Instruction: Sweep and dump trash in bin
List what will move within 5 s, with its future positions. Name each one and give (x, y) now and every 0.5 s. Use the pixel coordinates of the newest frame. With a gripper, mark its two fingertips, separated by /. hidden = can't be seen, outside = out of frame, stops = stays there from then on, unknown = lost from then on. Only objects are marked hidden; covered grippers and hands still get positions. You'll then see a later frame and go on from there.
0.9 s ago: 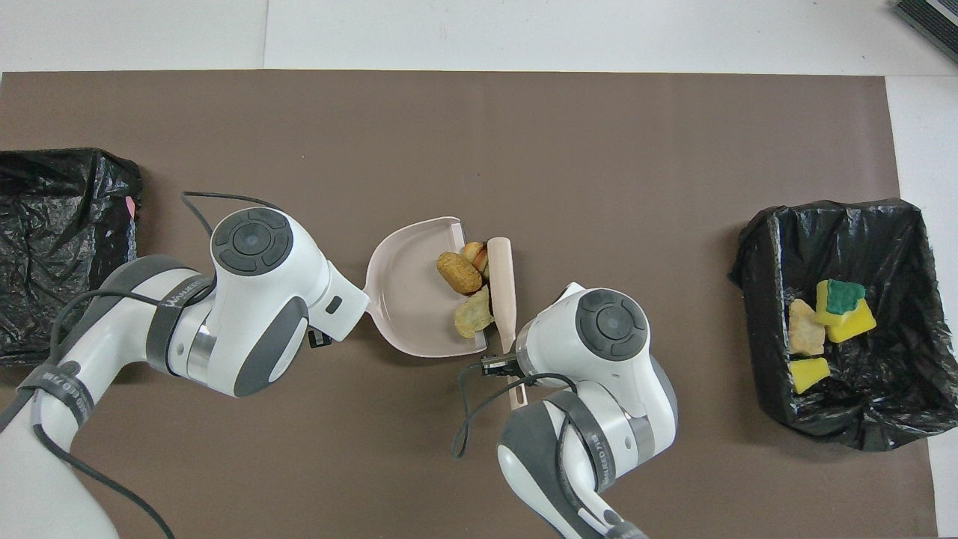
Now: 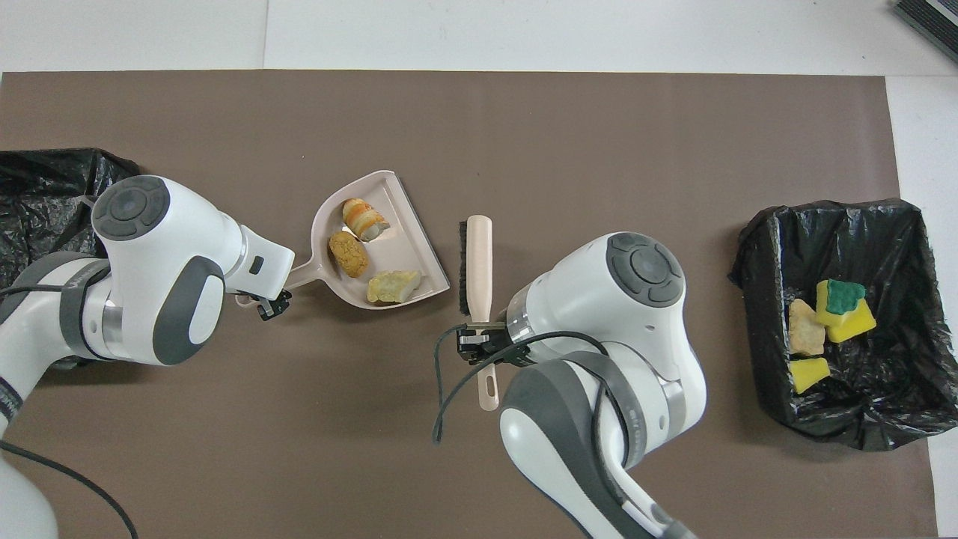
beige dustpan: (365, 247) (329, 212) (226, 192) (73, 214) (0, 254) (0, 283) (0, 292) hidden hidden (148, 178) (336, 197)
beige hand brush: (482, 307) (475, 371) (437, 432) (422, 448) stops
orange-striped bread piece: (364, 219) (329, 185) (226, 162) hidden hidden hidden (52, 207) (47, 217) (46, 219) (46, 219) hidden
brown oval nugget: (349, 253) (314, 224) (208, 204) hidden hidden hidden (40, 262) (34, 253) (33, 252) (33, 252) hidden
pale yellow bread chunk: (394, 286) (366, 251) (267, 235) (104, 250) (12, 260) hidden (54, 316) (53, 317) (52, 317) (52, 317) hidden
robot's left gripper: (284, 294)/(277, 277) (252, 271)/(243, 254) (120, 258)/(110, 239) outside outside outside outside outside outside (76, 283)/(47, 274) (341, 284)/(317, 283)
robot's right gripper: (489, 357)/(473, 356) (489, 418)/(472, 419) (450, 481)/(433, 482) (437, 491)/(413, 491) (477, 442)/(411, 444) (562, 359)/(490, 377) (704, 272)/(636, 302) (815, 250)/(742, 274) (886, 216)/(808, 230) (947, 250)/(863, 254) (929, 262)/(845, 264)

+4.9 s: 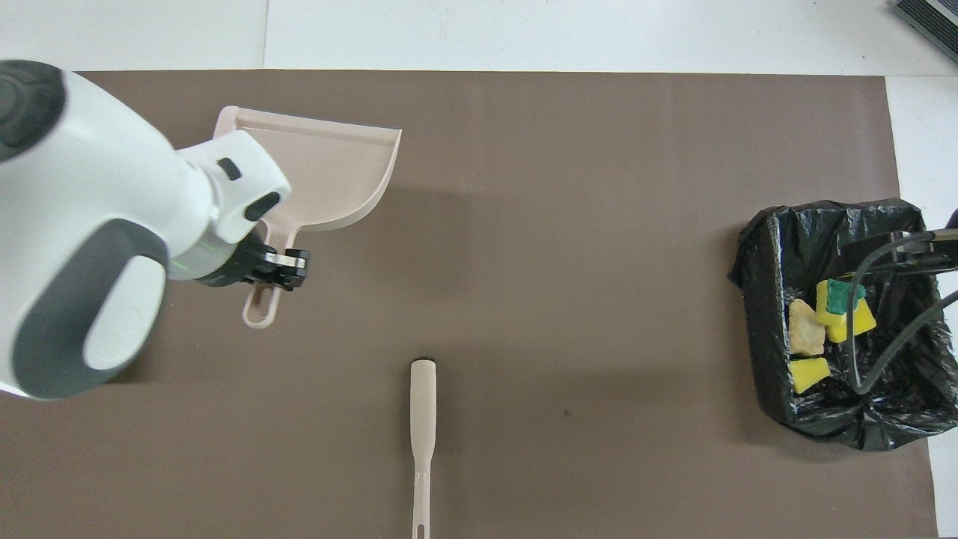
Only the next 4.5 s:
beige dustpan: (304, 189) (424, 223) (438, 251) stops
robot's left gripper: (294, 280)/(268, 278) (424, 301)/(404, 300) (436, 323)/(417, 322) (436, 325)/(409, 323) (377, 265)/(317, 271) (255, 257)/(191, 256) (167, 280)/(85, 271) (98, 289)/(5, 285) (86, 299)/outside (76, 279)/outside

